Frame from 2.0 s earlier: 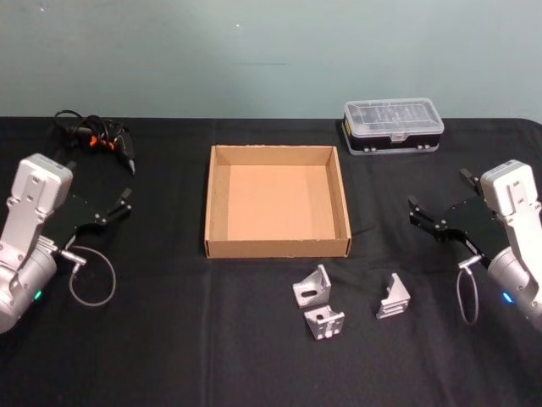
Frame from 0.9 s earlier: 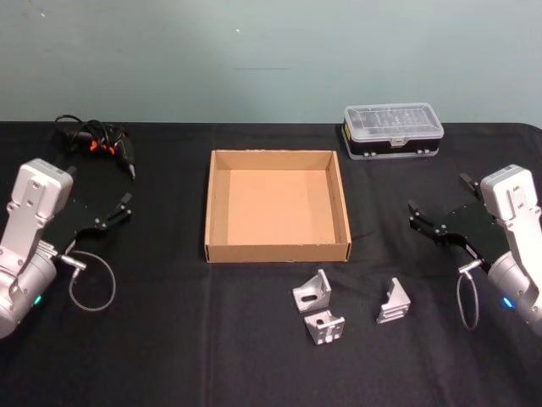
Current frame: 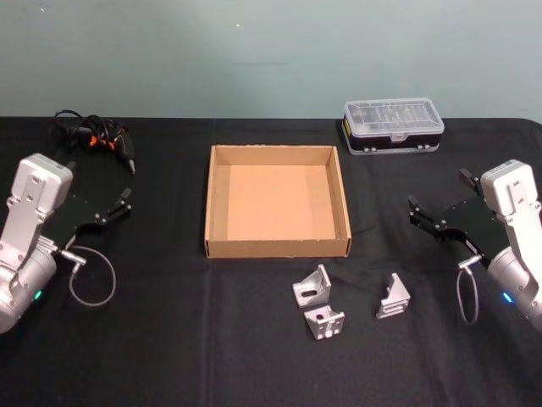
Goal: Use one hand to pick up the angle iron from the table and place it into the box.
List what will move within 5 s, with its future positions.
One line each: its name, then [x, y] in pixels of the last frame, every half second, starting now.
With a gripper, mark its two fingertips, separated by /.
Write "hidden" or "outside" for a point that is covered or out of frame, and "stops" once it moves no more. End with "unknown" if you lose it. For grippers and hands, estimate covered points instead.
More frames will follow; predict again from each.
silver angle bracket: [394, 298] [394, 298] [394, 298] [394, 298] [394, 298] [394, 298] [394, 298] [394, 298] [394, 293] [393, 285] [375, 238]
robot's right gripper: [414, 202]/[462, 176] [397, 203]/[445, 175] [383, 278]/[418, 239] [381, 313]/[413, 273] [384, 310]/[420, 274] [378, 307]/[414, 274] [371, 309]/[408, 278] [370, 308]/[407, 277] [376, 302]/[400, 282] [377, 301]/[398, 283] [363, 253]/[385, 233]

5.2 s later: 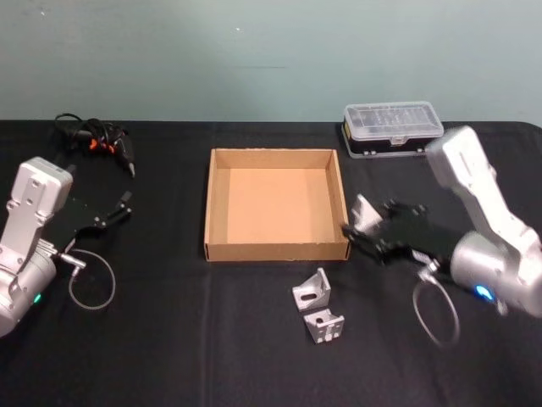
silver angle bracket: [366, 216] [322, 160] [297, 165] [295, 172] [293, 178] [290, 184] stops
robot's right gripper: [346, 223]/[367, 203] [304, 168]/[323, 150] [276, 175]/[294, 158] [280, 182]/[298, 166] [280, 183]/[298, 167] [274, 189]/[305, 161] [274, 189]/[305, 161] [277, 205]/[308, 170] [302, 260]/[335, 220] [309, 301]/[346, 269] [307, 301]/[346, 275]

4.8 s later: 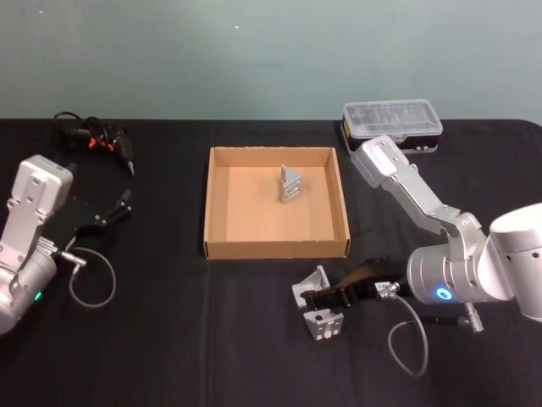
silver angle bracket: [313, 289] [313, 289] [313, 289] [313, 289] [313, 289] [312, 292] [307, 295] [299, 284] [284, 236] [275, 209] [269, 198]
robot's right gripper: [310, 300]/[349, 272] [306, 298]/[345, 274] [295, 291]/[335, 266] [296, 292]/[336, 267] [297, 292]/[337, 268] [305, 287]/[328, 273] [316, 282]/[321, 278] [313, 278]/[317, 275] [296, 224]/[300, 221] [284, 197]/[288, 194] [277, 185]/[281, 183]

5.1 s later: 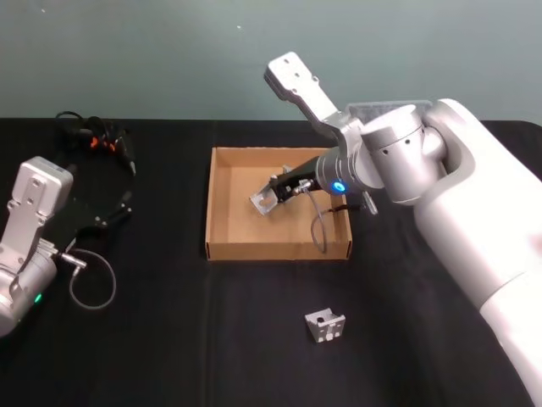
robot's right gripper: [276, 184]/[279, 181] [274, 181]/[277, 178] [269, 184]/[281, 176] [259, 191]/[289, 170] [256, 192]/[293, 164] [274, 228]/[311, 194] [310, 284]/[332, 236] [335, 314]/[341, 257] [342, 346]/[336, 285] [335, 355]/[329, 296] [330, 351]/[326, 294]

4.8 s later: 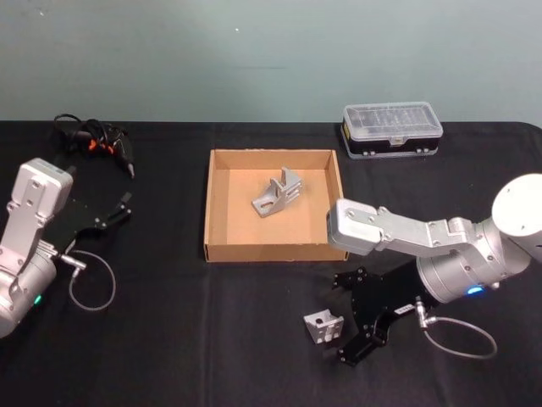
silver angle bracket: [324, 324] [324, 324] [324, 324] [324, 323] [319, 308] [308, 276] [298, 244] [296, 219] [296, 196] [298, 195] [302, 198]
robot's right gripper: [331, 352]/[327, 295] [326, 348]/[322, 292] [326, 346]/[322, 292] [324, 335]/[322, 304] [326, 321]/[326, 315] [323, 316]/[323, 311] [300, 247]/[301, 242] [280, 201]/[282, 197] [287, 193]/[289, 190] [294, 195]/[296, 192] [296, 199]/[299, 196]

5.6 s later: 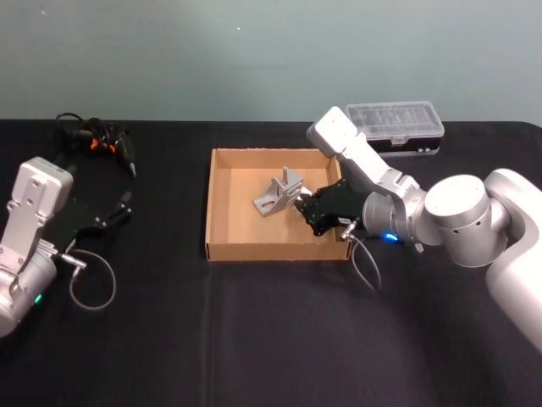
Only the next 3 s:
robot's right gripper: [300, 203]/[303, 200] [293, 208]/[305, 193] [284, 212]/[310, 181] [292, 177]/[332, 145] [289, 170]/[331, 140] [289, 170]/[331, 139] unknown

